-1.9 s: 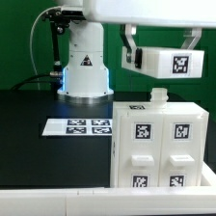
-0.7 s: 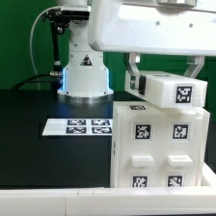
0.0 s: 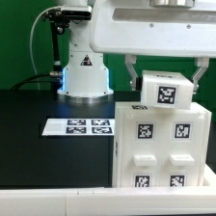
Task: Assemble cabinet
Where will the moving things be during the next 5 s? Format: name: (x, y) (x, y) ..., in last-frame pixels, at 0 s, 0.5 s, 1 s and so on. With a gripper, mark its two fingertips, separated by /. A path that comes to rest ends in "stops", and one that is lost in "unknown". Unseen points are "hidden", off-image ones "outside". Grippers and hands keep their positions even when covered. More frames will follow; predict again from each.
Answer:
white cabinet body with doors: (161, 149) (166, 150) stops
gripper: (143, 89)/(184, 91) (150, 95)/(187, 97) (157, 94)/(180, 99) (152, 81)/(193, 86) (147, 69)/(205, 69) (147, 69)/(203, 64) (161, 72)/(187, 66) (164, 70)/(174, 66) (181, 74)/(157, 67) (181, 93)/(153, 81) (171, 96)/(155, 87)

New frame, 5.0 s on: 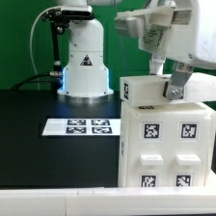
white cabinet top block: (171, 89) (173, 89) (174, 88) (170, 90) (166, 91) (166, 92) (168, 91) (169, 91) (172, 92) stops
gripper: (171, 96)/(155, 87) (163, 94)/(167, 89) (154, 90)/(180, 90) (148, 90)/(187, 93) (150, 89)/(190, 94) (159, 92)/(189, 94) (166, 92)/(183, 96) (176, 90)/(174, 97) (175, 77)/(185, 88) (169, 67)/(208, 71) (159, 66)/outside

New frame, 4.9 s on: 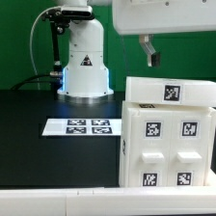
gripper: (160, 65)/outside (155, 75)/(212, 69) (163, 78)/(204, 70) (171, 77)/(179, 70) (171, 82)/(176, 75) (166, 93)/(172, 86) (158, 92)/(178, 88) (152, 91)/(189, 90) (150, 91)/(191, 92) (157, 91)/(190, 92) (173, 90)/(186, 92)

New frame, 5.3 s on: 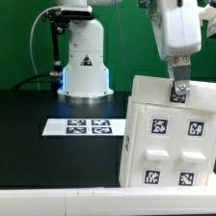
white cabinet top block: (178, 94) (173, 95) (170, 96) (168, 96) stops
white cabinet body with doors: (172, 147) (171, 148) (169, 148) (167, 148) stops
gripper: (178, 91)/(184, 92) (181, 92)/(176, 94) (180, 71)/(199, 73) (167, 70)/(213, 66) (160, 65)/outside (147, 86)/(199, 78) (152, 84)/(189, 77) (164, 81)/(176, 75) (172, 86)/(177, 81) (166, 83)/(177, 77) (159, 89)/(179, 79)

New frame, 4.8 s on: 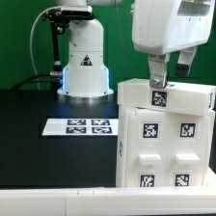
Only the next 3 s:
white cabinet top block: (166, 97) (168, 96) (168, 96) (168, 96) (165, 96) (169, 96) (172, 96)
white cabinet body with doors: (165, 149) (166, 148) (166, 147) (163, 146) (167, 148) (169, 148) (170, 148)
gripper: (163, 84)/(181, 75) (160, 95)/(180, 86) (159, 93)/(180, 88) (147, 90)/(186, 90) (147, 89)/(188, 91) (156, 88)/(183, 92) (163, 88)/(176, 93)

